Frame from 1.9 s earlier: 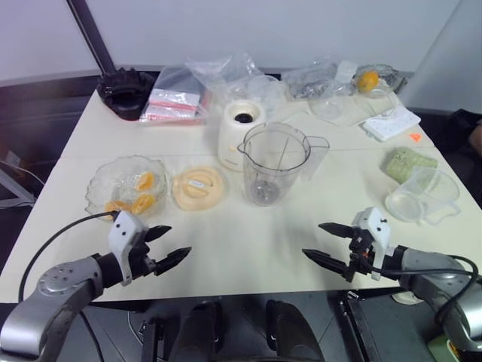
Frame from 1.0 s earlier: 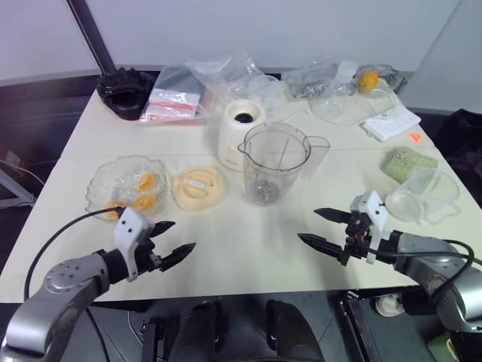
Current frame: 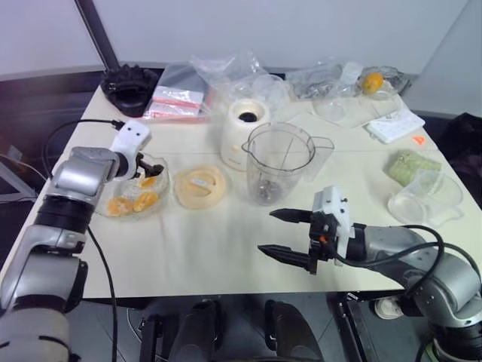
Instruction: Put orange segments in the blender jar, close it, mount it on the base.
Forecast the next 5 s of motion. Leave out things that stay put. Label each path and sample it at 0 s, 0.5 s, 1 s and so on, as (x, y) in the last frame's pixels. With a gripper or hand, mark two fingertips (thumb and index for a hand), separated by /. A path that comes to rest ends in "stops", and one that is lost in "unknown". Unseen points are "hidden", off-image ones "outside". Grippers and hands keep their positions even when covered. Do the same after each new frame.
orange segment: (148, 179) (150, 178) (150, 178) (148, 177) (169, 150) (242, 102) (307, 101) (270, 190) (272, 194) stops
left gripper: (145, 157)/(163, 168) (148, 169)/(166, 180) (148, 174)/(162, 183) (147, 175)/(156, 182) (167, 150)/(175, 158) (241, 102)/(248, 114) (304, 100)/(310, 115) (287, 121)/(296, 150) (268, 60)/(282, 90) (244, 163)/(251, 200) (245, 192)/(250, 232)
right gripper: (269, 213)/(257, 247) (280, 215)/(265, 245) (287, 209)/(271, 239) (287, 207)/(271, 237) (300, 202)/(281, 230) (332, 194)/(307, 215) (354, 189)/(325, 207) (357, 189)/(326, 206) (386, 199)/(349, 206) (435, 228)/(394, 232) (467, 222)/(428, 226)

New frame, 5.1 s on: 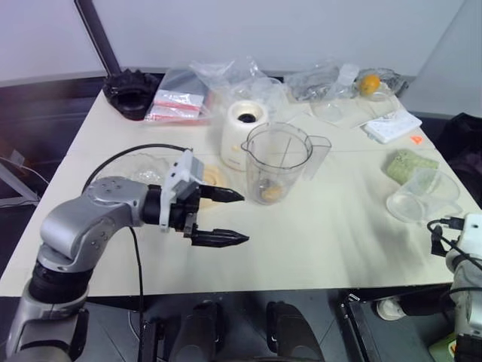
orange segment: (272, 194) (269, 193) (266, 193) stops
translucent plastic measuring cup: (423, 196) (420, 193) (417, 189) (414, 185) (411, 183) (412, 183) (414, 183) (419, 184) (416, 183) (401, 173) (406, 174)
peach-coloured blender lid: (200, 186) (198, 187) (196, 188) stops
clear blender jar: (277, 162) (274, 162) (271, 161) stops
whole orange: (369, 84) (366, 83) (362, 82) (358, 81) (354, 80) (354, 80) (354, 80) (354, 80) (354, 80) (354, 80) (359, 81)
peeled orange: hidden hidden hidden hidden hidden hidden hidden hidden (476, 173) (466, 164) (467, 166)
right gripper: (473, 220)/(435, 225) (467, 213)/(430, 217) (462, 205)/(426, 208) (462, 198)/(428, 200) (462, 196)/(430, 198) (457, 193)/(433, 195) (449, 192)/(438, 193) (444, 194)/(437, 195) (432, 193)/(426, 194) (413, 189)/(404, 190) (419, 195)/(401, 198)
hand on the left: outside outside outside outside outside outside outside outside (479, 166)/(471, 179) (472, 160)/(458, 167) (474, 163)/(459, 169)
hand on the right: outside outside outside outside outside outside outside outside outside (476, 166)/(462, 174) (455, 175)/(438, 182)

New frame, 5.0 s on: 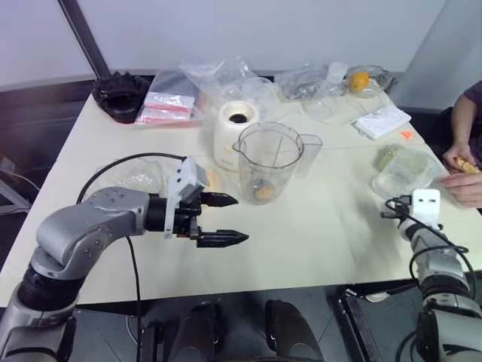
translucent plastic measuring cup: (406, 174) (398, 172) (393, 173) (391, 171) (391, 171) (390, 170) (392, 172) (386, 161) (373, 120) (346, 81) (322, 69)
peeled orange: (467, 166) (456, 161) (453, 161) (459, 164) (458, 164) (457, 164) (458, 166) (462, 168) hidden hidden hidden
left gripper: (239, 202)/(249, 237) (239, 201)/(250, 235) (241, 201)/(251, 235) (240, 201)/(250, 235) (236, 201)/(246, 235) (231, 201)/(242, 236) (231, 202)/(242, 237) (230, 199)/(242, 233) (224, 188)/(236, 219) (215, 172)/(227, 202) (209, 164)/(222, 193)
right gripper: (419, 195)/(401, 198) (433, 204)/(400, 206) (444, 189)/(410, 191) (438, 182)/(404, 186) (441, 185)/(408, 184) (438, 187)/(410, 177) (430, 182)/(417, 177) (418, 167)/(410, 165) (406, 118)/(399, 118) (383, 67)/(376, 73) (358, 45)/(351, 54)
hand on the left: (474, 163)/(459, 169) (460, 156)/(447, 162) (459, 157)/(446, 162) (462, 161)/(451, 167) (462, 161)/(450, 167) (462, 161)/(449, 167) (463, 162)/(449, 167) (467, 163)/(454, 167) outside outside outside
hand on the right: (455, 175)/(438, 182) (452, 158)/(440, 168) (449, 159)/(432, 172) (473, 172)/(467, 176) (474, 182)/(464, 187) (475, 182)/(466, 188) (475, 184)/(464, 190) (473, 173)/(460, 181) outside outside outside

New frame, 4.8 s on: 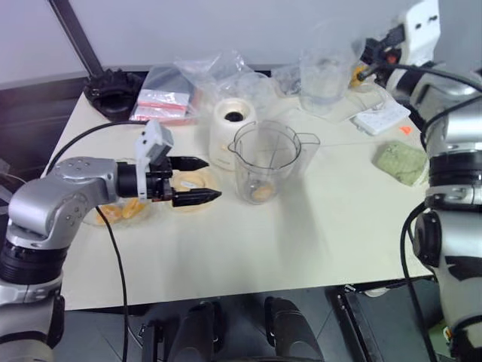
translucent plastic measuring cup: (329, 64) (311, 77) (297, 88) (298, 89) (299, 91) (355, 77) (396, 111) (399, 161) (398, 184) (396, 199) (393, 197)
left gripper: (209, 164)/(222, 193) (209, 164)/(221, 192) (208, 163)/(221, 192) (208, 163)/(221, 192) (208, 164)/(221, 192) (213, 165)/(225, 195) (218, 165)/(230, 195) (220, 172)/(232, 203) (220, 182)/(231, 213) (221, 189)/(230, 221) (221, 190)/(230, 221)
right gripper: (368, 43)/(361, 53) (343, 48)/(336, 57) (324, 51)/(316, 59) (325, 52)/(318, 60) (326, 53)/(319, 61) (387, 61)/(380, 68) (430, 113)/(422, 116) (429, 167)/(422, 167) (426, 193)/(419, 191) (423, 210)/(415, 207) (424, 217)/(403, 213)
hand on the left: outside outside (367, 66)/(357, 64) (391, 83)/(381, 81) (416, 100)/(406, 99) outside (479, 176)/(476, 188) (479, 175)/(473, 185) (479, 176)/(472, 185) (479, 179)/(474, 188) (480, 183)/(477, 195)

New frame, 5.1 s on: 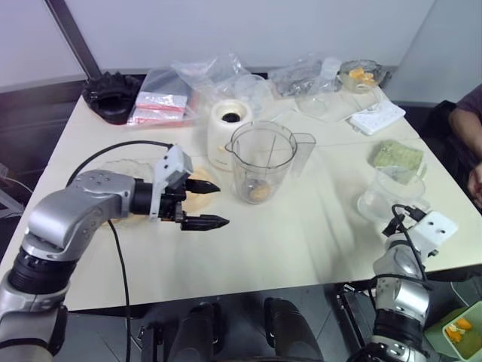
orange segment: (260, 192) (260, 192) (266, 195) (273, 197) stops
translucent plastic measuring cup: (392, 196) (389, 198) (399, 206) (409, 213) (406, 210) (404, 207) stops
peach-coloured blender lid: (189, 189) (189, 189) (194, 189) (199, 189) (198, 189) (197, 189) (195, 193) (200, 181) (209, 153) (261, 110) (287, 111)
clear blender jar: (264, 161) (264, 161) (272, 163) (279, 165) stops
peeled orange: (363, 75) (363, 75) (375, 77) (387, 79) (384, 80) (380, 81) stops
left gripper: (221, 190)/(230, 221) (224, 193)/(233, 224) (213, 184)/(222, 212) (202, 174)/(211, 199) (199, 172)/(205, 196) (196, 173)/(198, 197) (194, 183)/(194, 194) (201, 172)/(201, 181) (208, 146)/(206, 157) (259, 101)/(257, 115) (285, 102)/(284, 116)
right gripper: (424, 219)/(400, 214) (420, 228)/(394, 224) (419, 239)/(388, 236) (417, 250)/(383, 247) (385, 228)/(356, 234) (352, 203)/(327, 215) (350, 195)/(325, 206) (344, 191)/(321, 202) (344, 191)/(321, 201) (353, 176)/(327, 183) (351, 178)/(323, 182)

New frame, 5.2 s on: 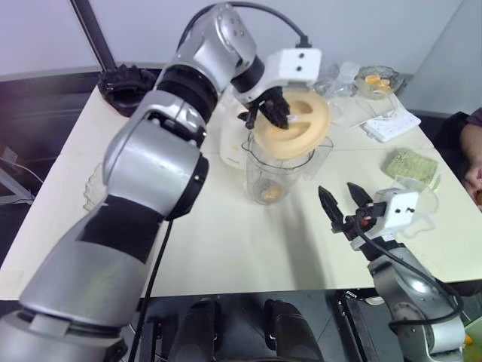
translucent plastic measuring cup: (402, 206) (402, 206) (401, 206) (395, 204) (393, 202) (394, 204) stops
peach-coloured blender lid: (291, 124) (279, 145) (280, 150) (274, 152) (272, 154) (275, 153) (277, 154) (278, 152) (276, 151) stops
peeled orange: (378, 81) (378, 82) (376, 83) (370, 82) (366, 82) (367, 85) (367, 90) (367, 90) (367, 84) (368, 83) (370, 81)
left gripper: (289, 114)/(288, 128) (279, 134)/(275, 147) (281, 140)/(277, 152) (274, 142)/(271, 154) (273, 144)/(269, 157) (274, 144)/(273, 156) (275, 145)/(276, 156) (276, 143)/(277, 154) (282, 137)/(285, 155) (268, 97)/(275, 115) (253, 57)/(264, 75)
right gripper: (347, 183)/(319, 186) (344, 184)/(315, 186) (340, 174)/(310, 177) (326, 167)/(301, 171) (316, 170)/(303, 172) (313, 170)/(304, 172) (313, 171)/(304, 173) (313, 170)/(304, 172) (312, 167)/(303, 170) stops
hand on the left: (480, 187)/(476, 198) (478, 189)/(472, 196) (478, 191)/(471, 197) (478, 189)/(467, 194) (477, 183)/(470, 194) (479, 189)/(467, 195) (477, 194)/(467, 200) (478, 193)/(471, 204) (478, 184)/(467, 194) stops
hand on the right: outside outside outside outside (480, 195)/(474, 203) (480, 202)/(474, 208) (480, 207)/(474, 212) outside outside (480, 203)/(476, 209) (480, 198)/(475, 204)

